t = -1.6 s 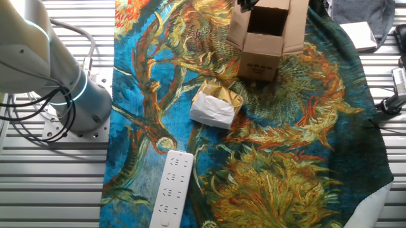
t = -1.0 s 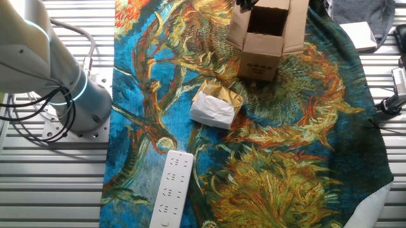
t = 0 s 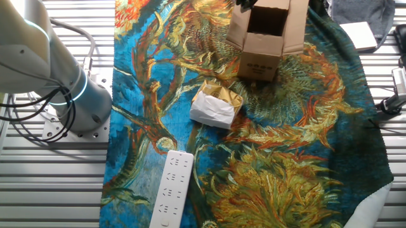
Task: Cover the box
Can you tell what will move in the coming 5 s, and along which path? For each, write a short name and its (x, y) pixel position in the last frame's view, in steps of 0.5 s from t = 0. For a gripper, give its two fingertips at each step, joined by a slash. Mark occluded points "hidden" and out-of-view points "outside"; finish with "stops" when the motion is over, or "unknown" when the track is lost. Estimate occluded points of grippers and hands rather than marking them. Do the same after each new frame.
brown cardboard box: (265, 38) (265, 38) (265, 38) (266, 38) (270, 39) (275, 41) stops
gripper: (240, 6)/(243, 11) (228, 0)/(231, 6) (215, 4)/(218, 9) (222, 10)/(225, 15) (238, 8)/(241, 13) (241, 10)/(244, 15) (244, 9)/(247, 14) (248, 8)/(251, 14) (236, 3)/(239, 8) (232, 4)/(235, 10) (236, 10)/(238, 15)

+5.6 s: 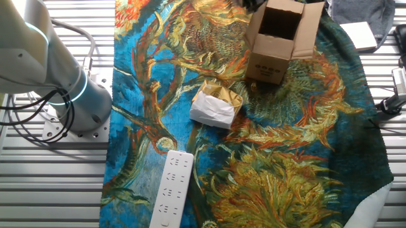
gripper: (247, 8)/(250, 13) (254, 14)/(257, 19) (259, 17)/(262, 23) (261, 22)/(264, 27) (266, 19)/(269, 25) (274, 25)/(274, 26) (273, 28)/(273, 28) (268, 27)/(271, 32) (268, 27)/(271, 32) (269, 26)/(272, 31) (270, 18)/(274, 23)

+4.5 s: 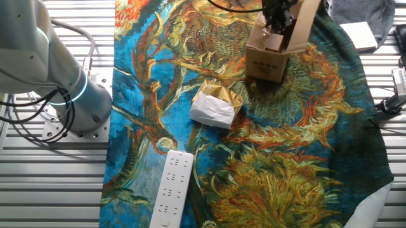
gripper: (269, 26)/(272, 31) (270, 18)/(274, 23) outside/(273, 4) outside outside stops

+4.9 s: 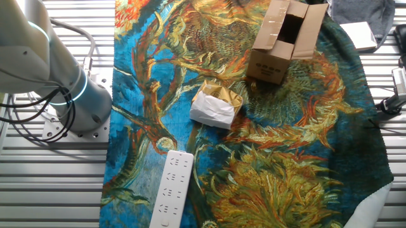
gripper: outside outside outside outside outside (279, 4)/(284, 8) (307, 17)/(312, 21) (320, 21)/(326, 25) (323, 23)/(329, 28) (320, 26)/(330, 33) (316, 22)/(333, 35)

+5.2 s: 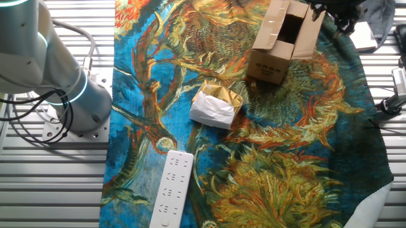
gripper: (316, 22)/(333, 36) (316, 22)/(334, 36) (321, 23)/(338, 37) (319, 23)/(334, 38) (318, 24)/(332, 39) (316, 20)/(330, 35) (309, 20)/(322, 35) (304, 17)/(316, 33) (296, 18)/(308, 34) stops

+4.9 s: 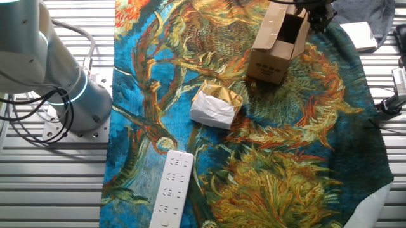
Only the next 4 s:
gripper: (297, 17)/(309, 34) (296, 18)/(308, 34) (296, 18)/(309, 33) (294, 19)/(309, 33) (292, 15)/(309, 32) (282, 7)/(300, 26) (274, 8)/(291, 27) (273, 12)/(289, 30) (276, 16)/(289, 30)

